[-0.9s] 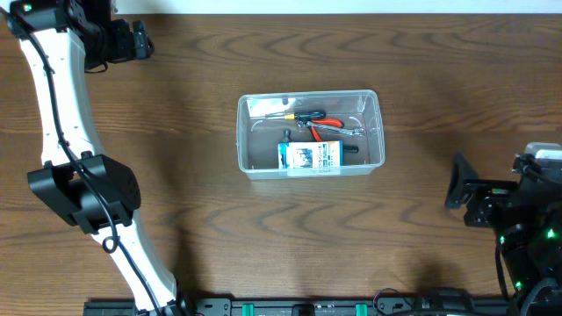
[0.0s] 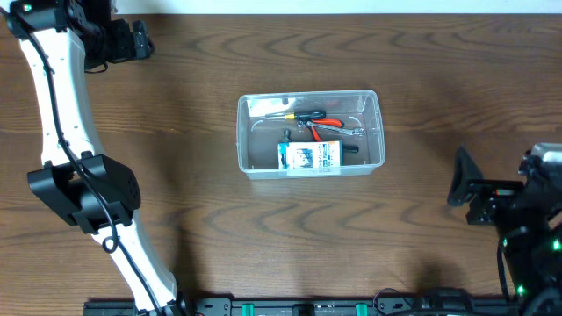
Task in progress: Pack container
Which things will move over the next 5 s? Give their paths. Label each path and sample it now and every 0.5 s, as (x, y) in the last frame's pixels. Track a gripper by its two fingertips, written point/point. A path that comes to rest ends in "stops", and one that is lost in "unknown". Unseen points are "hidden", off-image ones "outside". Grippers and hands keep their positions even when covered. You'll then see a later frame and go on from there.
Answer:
robot's left gripper: (110, 53)/(152, 47) (110, 53)/(152, 47) (110, 53)/(151, 47) (110, 53)/(151, 47) (110, 53)/(151, 47) (110, 53)/(152, 47) (110, 53)/(152, 47) (110, 53)/(151, 47) (114, 36)/(160, 33) (165, 93)/(217, 108) (166, 172)/(215, 190)
robot's right gripper: (460, 150)/(525, 154) (466, 176)/(532, 179) (434, 171)/(492, 170) (418, 172)/(471, 171) (410, 176)/(459, 175) stops

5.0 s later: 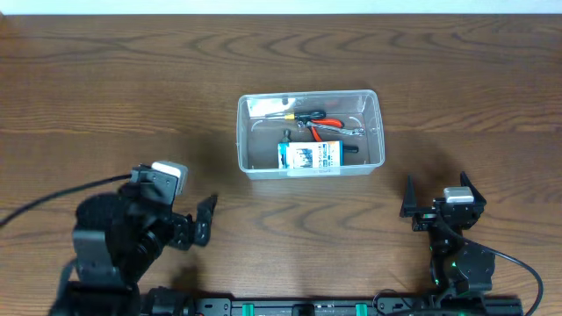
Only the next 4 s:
robot's left gripper: (166, 172)/(215, 190) (138, 145)/(199, 160) (141, 158)/(201, 171) (149, 160)/(206, 172) (166, 166)/(214, 178) (169, 172)/(216, 183) stops

